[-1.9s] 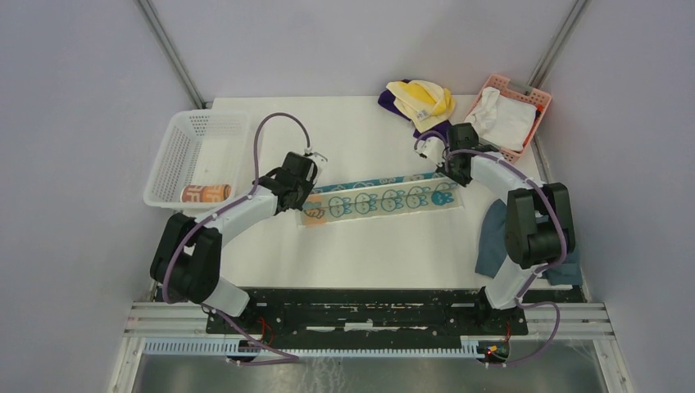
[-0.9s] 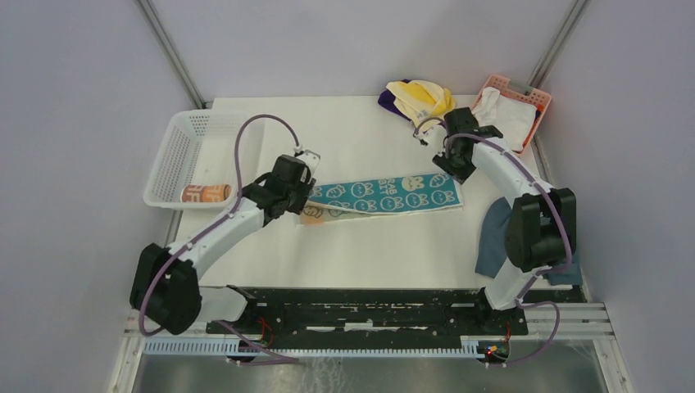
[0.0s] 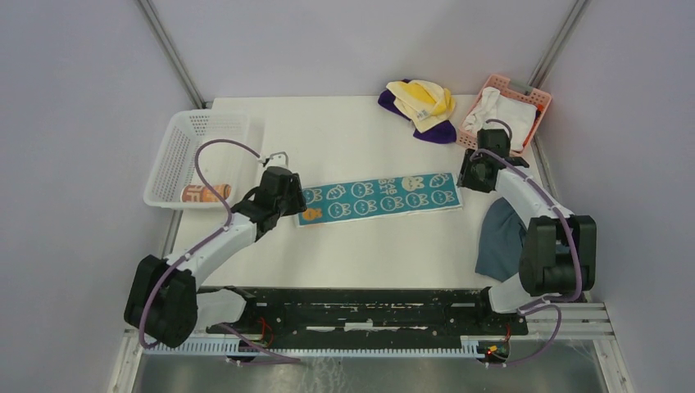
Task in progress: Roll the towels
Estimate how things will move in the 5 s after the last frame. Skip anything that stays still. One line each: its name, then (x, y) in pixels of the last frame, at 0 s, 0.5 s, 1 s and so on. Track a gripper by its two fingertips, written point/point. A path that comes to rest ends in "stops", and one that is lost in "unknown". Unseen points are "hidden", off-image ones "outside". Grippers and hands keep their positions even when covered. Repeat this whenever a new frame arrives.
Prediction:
robot's left gripper: (290, 202)/(304, 200) (292, 203)/(302, 200) (292, 204)/(300, 201) (292, 204)/(297, 202) (288, 203)/(291, 202) (283, 196)/(294, 192) (298, 195)/(301, 193) (292, 192)/(300, 188) (303, 196)/(313, 193) (302, 225)/(310, 222) (293, 215)/(307, 209)
robot's right gripper: (459, 184)/(471, 187) (460, 192)/(469, 196) (457, 198)/(465, 201) (461, 201)/(463, 202) (461, 217)/(462, 218) (456, 196)/(465, 200) (445, 186)/(451, 189) (447, 180)/(453, 184) (438, 198)/(445, 202) (447, 209)/(454, 215) (458, 191)/(469, 196)

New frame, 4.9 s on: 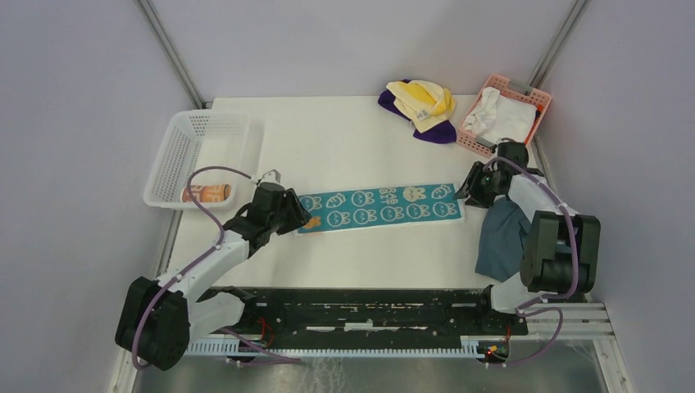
teal rabbit-print towel: (379, 208) (379, 208) (379, 208) (386, 208) (413, 199) (396, 203) (386, 203) (383, 204) stops
robot's left gripper: (296, 221)/(309, 215) (264, 187)/(288, 181) (257, 189)/(282, 183) (258, 190)/(283, 185) (274, 192)/(297, 188) (303, 206)/(320, 198) (328, 214)/(337, 208) (338, 214)/(341, 212) stops
robot's right gripper: (455, 196)/(465, 202) (459, 195)/(471, 198) (455, 203)/(465, 204) (458, 204)/(458, 204) (491, 176)/(491, 176) (426, 176)/(426, 176) (382, 189)/(382, 189) (363, 197)/(363, 197) (355, 206)/(355, 206) (352, 208)/(352, 208) (349, 211)/(349, 211)

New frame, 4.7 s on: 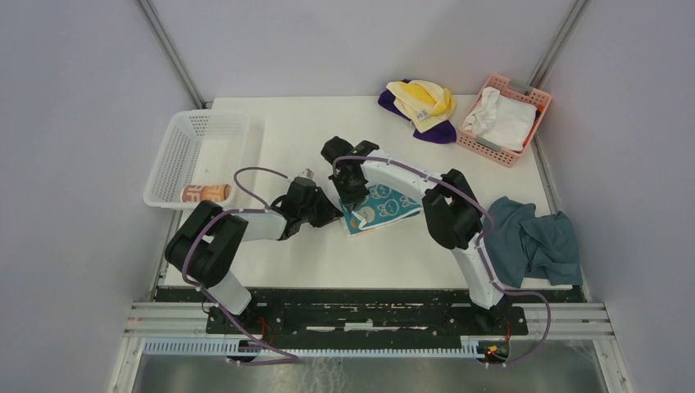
teal rabbit-print towel: (381, 206) (381, 206) (380, 207) (378, 208) (378, 207) (378, 206) (378, 205) (376, 207) (374, 209) (368, 213) (367, 215)
robot's left gripper: (340, 215)/(342, 214) (340, 215)/(342, 214) (339, 215)/(342, 214) (332, 218)/(337, 215) (328, 219)/(337, 213) (332, 218)/(343, 210) (340, 218)/(347, 212) (344, 216)/(350, 212) (333, 215)/(343, 208) (321, 209)/(332, 203) (328, 205)/(338, 200)
robot's right gripper: (350, 209)/(350, 209) (348, 212)/(348, 212) (344, 211)/(348, 209) (352, 209)/(359, 206) (396, 198)/(409, 196) (411, 193)/(427, 195) (413, 198)/(427, 200) (427, 197)/(433, 200) (408, 209)/(409, 209) (409, 214)/(415, 217) (371, 189)/(378, 191)

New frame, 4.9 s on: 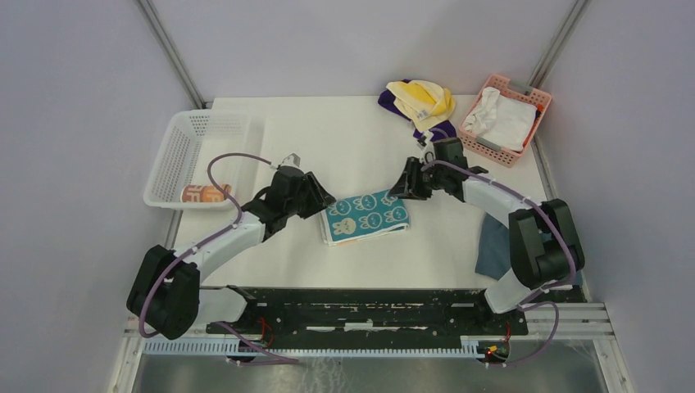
teal rabbit-print towel: (365, 216) (372, 212) (379, 209) (377, 208) (379, 209) (377, 211) (369, 211) (359, 207) (352, 203) (355, 205) (358, 209)
robot's left gripper: (324, 205)/(334, 199) (337, 210)/(344, 206) (339, 215)/(344, 212) (346, 201)/(354, 197) (350, 216)/(355, 214) (346, 217)/(352, 214) (342, 218)/(350, 214) (323, 210)/(332, 205) (319, 193)/(336, 186) (304, 209)/(320, 202) (326, 191)/(339, 185)
robot's right gripper: (389, 194)/(397, 196) (373, 194)/(379, 197) (397, 183)/(401, 189) (398, 183)/(402, 189) (409, 216)/(413, 222) (410, 203)/(415, 209) (391, 189)/(398, 192) (387, 213)/(395, 215) (384, 213)/(396, 212) (383, 192)/(394, 189) (377, 227)/(387, 227)

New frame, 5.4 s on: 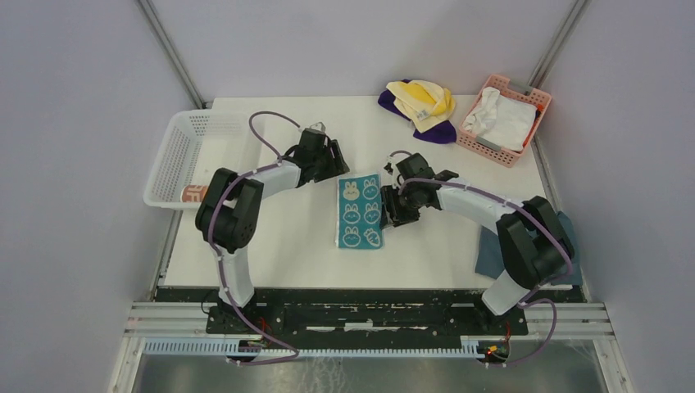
teal rabbit-print towel: (359, 212) (359, 212) (359, 211) (359, 208) (360, 208) (364, 206) (363, 204) (360, 201) (353, 203) (348, 207) (343, 210)
robot's left gripper: (332, 174)/(348, 169) (342, 197)/(355, 195) (340, 210)/(349, 209) (327, 196)/(341, 192) (341, 215)/(352, 213) (341, 222)/(349, 219) (339, 219)/(347, 216) (336, 214)/(344, 212) (308, 219)/(323, 210) (302, 238)/(314, 225) (315, 231)/(317, 228)
robot's right gripper: (380, 226)/(392, 225) (371, 216)/(378, 214) (369, 231)/(374, 230) (359, 222)/(366, 218) (358, 241)/(364, 234) (361, 248)/(367, 240) (357, 241)/(363, 232) (358, 241)/(362, 234) (349, 240)/(349, 240) (340, 243)/(340, 243) (338, 244)/(338, 244)

